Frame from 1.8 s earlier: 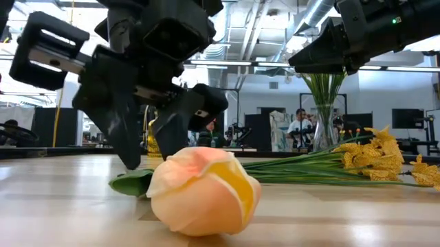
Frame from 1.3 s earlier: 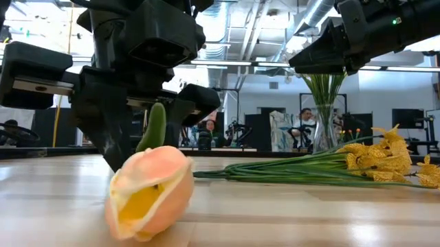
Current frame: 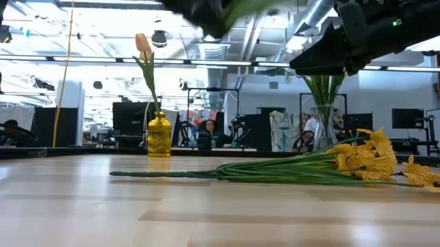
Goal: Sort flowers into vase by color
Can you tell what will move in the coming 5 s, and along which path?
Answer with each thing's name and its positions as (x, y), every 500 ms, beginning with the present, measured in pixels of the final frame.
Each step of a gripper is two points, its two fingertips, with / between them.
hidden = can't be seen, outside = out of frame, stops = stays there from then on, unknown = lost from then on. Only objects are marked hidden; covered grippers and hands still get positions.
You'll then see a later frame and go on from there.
peach tulip: (249, 5) (208, 6) (167, 7) (153, 7) (157, 8) (163, 22) (168, 31) (168, 30) (171, 33) (173, 34) (171, 30)
yellow glass vase: (159, 136) (159, 136) (159, 136) (159, 136) (159, 136) (159, 136) (159, 136) (159, 136) (162, 135) (167, 136) (171, 137)
peach tulip: (148, 71) (148, 71) (148, 71) (148, 71) (148, 71) (148, 71) (148, 72) (149, 72) (154, 74) (158, 74) (161, 73)
peach tulip: (151, 80) (151, 80) (151, 80) (151, 80) (151, 80) (151, 80) (151, 80) (151, 80) (154, 80) (159, 81) (162, 81)
robot's left gripper: (220, 28)/(220, 28) outside outside outside outside (167, 19)/(167, 19) (172, 34)/(172, 34) (172, 32)/(172, 32) (172, 28)/(172, 28) (178, 37)/(178, 37) (172, 19)/(172, 19)
robot's right gripper: (290, 67)/(296, 73) (290, 67)/(296, 73) (290, 67)/(296, 73) (290, 67)/(296, 73) (287, 70)/(294, 76) (282, 76)/(292, 80) stops

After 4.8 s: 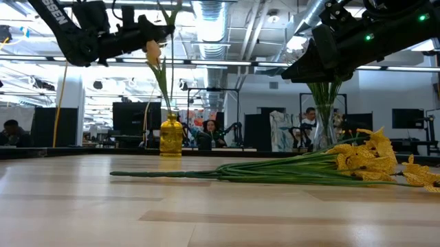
peach tulip: (171, 31) (171, 28) (172, 27) (168, 21) (155, 4) (135, 10) (140, 30) (155, 32) (170, 40) (173, 45) (175, 53)
peach tulip: (159, 73) (162, 73) (164, 73) (164, 73) (164, 73) (164, 73) (164, 73) (164, 73) (168, 73) stops
robot's left gripper: (175, 28)/(175, 28) (171, 15)/(171, 15) (175, 26)/(175, 25) (173, 22)/(173, 22) outside (138, 7)/(138, 7) (143, 29)/(143, 29) (159, 31)/(159, 31) (173, 40)/(174, 40) (176, 44)/(176, 44) (179, 53)/(179, 53)

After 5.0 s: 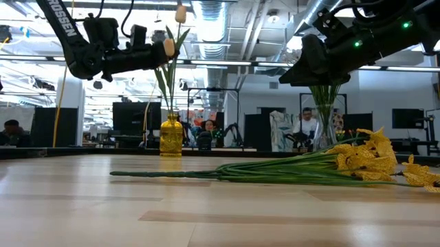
peach tulip: (175, 53) (175, 63) (174, 74) (173, 75) (167, 66) (162, 57) (167, 67) (170, 73) stops
robot's left gripper: (179, 53)/(179, 53) (180, 57)/(180, 57) (178, 59)/(182, 57) (177, 58)/(181, 54) (165, 49)/(170, 44) (156, 39)/(160, 34) (167, 61)/(172, 57) (165, 70)/(170, 68) (151, 50)/(154, 47) (147, 28)/(147, 19) (152, 20)/(148, 9)
robot's right gripper: (279, 82)/(290, 85) (279, 82)/(290, 85) (279, 82)/(290, 85) (279, 82)/(290, 85) (279, 82)/(290, 85) (279, 82)/(290, 85) (279, 82)/(290, 85) (279, 82)/(290, 85) (277, 82)/(286, 86) (268, 42)/(267, 59) (277, 58)/(271, 77)

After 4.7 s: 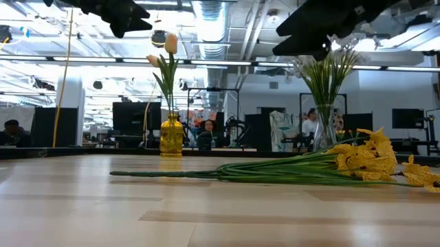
yellow flower bunch: (318, 167) (318, 167) (318, 167) (319, 166) (305, 158) (262, 128) (203, 76) (172, 43) (162, 31) (155, 26) (155, 31)
robot's left gripper: (150, 27)/(148, 17) (153, 19)/(149, 8) (157, 18)/(151, 5) (166, 33)/(159, 21) (169, 35)/(162, 22) (167, 32)/(159, 14) (165, 32)/(159, 10) (164, 33)/(160, 11) (162, 36)/(159, 13) (166, 48)/(164, 26) (167, 48)/(165, 31)
robot's right gripper: (276, 36)/(273, 55) (271, 85)/(263, 101) (289, 148)/(277, 149) (310, 186)/(294, 179) (307, 186)/(303, 184) (252, 142)/(250, 140) (203, 80)/(202, 78) (180, 48)/(180, 45) (173, 31)/(172, 28) (165, 28)/(164, 25) (166, 29)/(165, 26)

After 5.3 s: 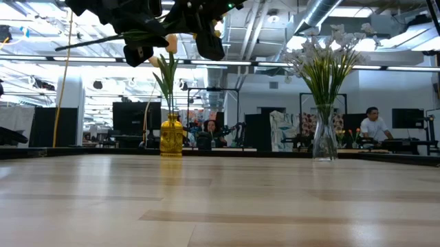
yellow flower bunch: (155, 34) (118, 25) (80, 17) (59, 15) (53, 17) (63, 10) (45, 4) (20, 4) hidden hidden hidden
robot's left gripper: (166, 43)/(165, 36) (166, 33)/(166, 32) (144, 8)/(144, 7) outside outside outside outside outside outside outside outside
robot's right gripper: (166, 31)/(165, 24) (163, 31)/(166, 15) (158, 27)/(166, 17) (157, 36)/(169, 34) (155, 41)/(167, 40) (158, 45)/(169, 43) (156, 45)/(168, 44) (160, 53)/(171, 51) (160, 53)/(171, 52) (159, 51)/(171, 51) (154, 48)/(166, 51)

